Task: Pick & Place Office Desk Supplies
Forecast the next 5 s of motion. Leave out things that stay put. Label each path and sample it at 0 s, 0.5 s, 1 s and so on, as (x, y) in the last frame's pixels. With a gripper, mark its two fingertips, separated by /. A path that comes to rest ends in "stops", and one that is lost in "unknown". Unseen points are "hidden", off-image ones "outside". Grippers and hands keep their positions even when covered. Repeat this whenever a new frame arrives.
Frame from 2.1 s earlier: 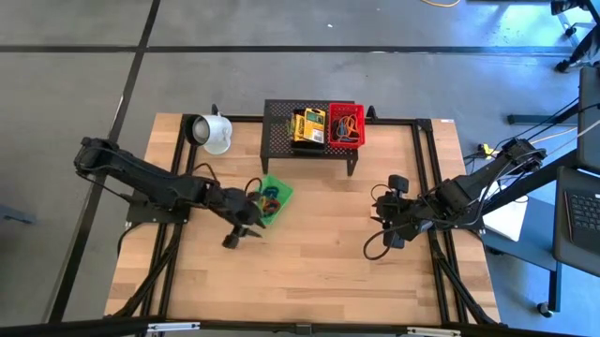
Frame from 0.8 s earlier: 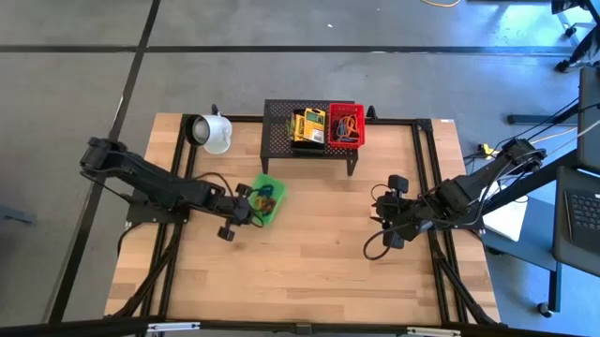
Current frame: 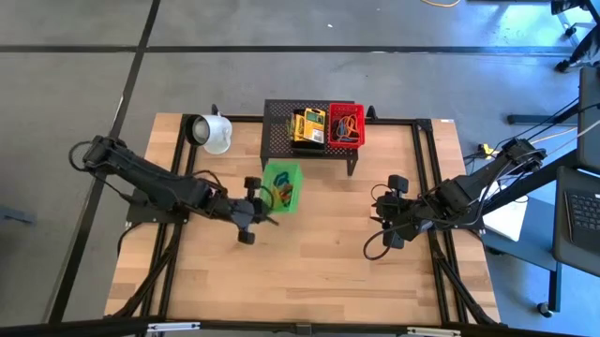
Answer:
green basket with rubber bands: (281, 187) (267, 144) (264, 126) (268, 127) stops
robot's left gripper: (273, 212)/(273, 212) (262, 164)/(262, 164) (261, 150)/(261, 150) (263, 150)/(263, 150) (263, 150)/(263, 150) (262, 148)/(262, 148) (265, 147)/(265, 148) (265, 147)/(265, 148) (265, 145)/(265, 149) (265, 143)/(266, 150) (270, 147)/(270, 156)

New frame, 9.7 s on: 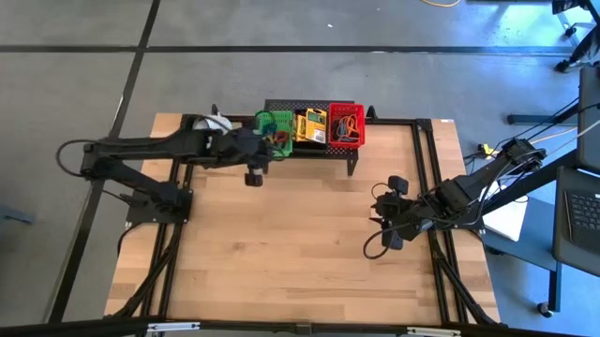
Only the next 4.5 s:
robot's left gripper: (274, 145)/(275, 152) (270, 162)/(271, 168) (252, 169)/(253, 175) (241, 171)/(242, 177) (244, 178)/(244, 183) (247, 184)/(247, 188) stops

